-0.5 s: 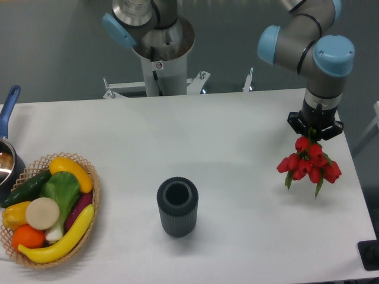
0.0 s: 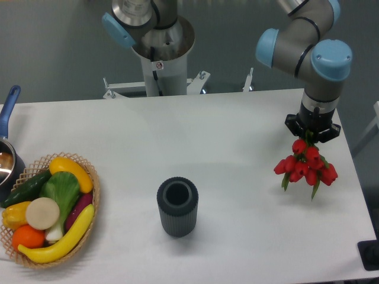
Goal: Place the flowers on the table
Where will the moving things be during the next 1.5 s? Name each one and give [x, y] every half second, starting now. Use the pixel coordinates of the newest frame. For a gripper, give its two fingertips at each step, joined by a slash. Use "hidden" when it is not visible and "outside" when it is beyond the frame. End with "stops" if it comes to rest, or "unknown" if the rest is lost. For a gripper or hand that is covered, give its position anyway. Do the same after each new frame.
red tulip bouquet: [306, 164] [293, 172] [274, 186] [269, 191]
black robot gripper: [306, 137]/[313, 138] [294, 144]/[302, 146] [279, 160]/[287, 162] [267, 163]/[290, 172]

